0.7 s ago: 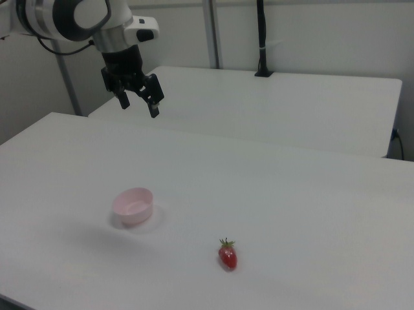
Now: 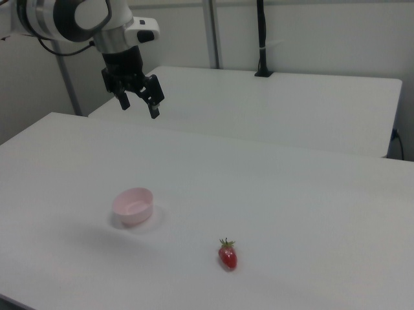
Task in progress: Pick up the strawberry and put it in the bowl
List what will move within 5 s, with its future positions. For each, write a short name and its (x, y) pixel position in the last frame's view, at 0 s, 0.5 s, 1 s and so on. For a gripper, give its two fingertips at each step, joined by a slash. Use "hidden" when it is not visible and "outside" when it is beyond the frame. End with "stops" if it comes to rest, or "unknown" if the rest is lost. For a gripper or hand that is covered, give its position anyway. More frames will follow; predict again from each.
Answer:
gripper: (155, 117)/(128, 109) (155, 117)/(128, 109) (155, 117)/(128, 110) (155, 118)/(128, 111) (155, 118)/(128, 111) (155, 118)/(128, 111) (155, 121)/(128, 114) (156, 124)/(127, 118) (162, 142)/(132, 136) (211, 186)/(178, 180) (247, 237)/(211, 237)

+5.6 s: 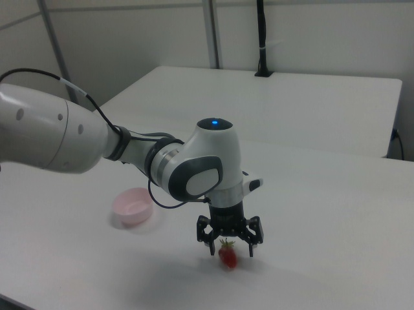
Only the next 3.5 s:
red strawberry: (228, 256) (223, 251) (193, 225) (149, 189) (138, 194) (131, 203) (130, 207) (132, 207)
gripper: (251, 254)/(215, 253) (242, 255)/(218, 253) (218, 235)/(203, 233) (158, 187)/(147, 185) (142, 191)/(130, 189) (150, 180)/(126, 175) (144, 145)/(120, 140) (144, 132)/(121, 123)

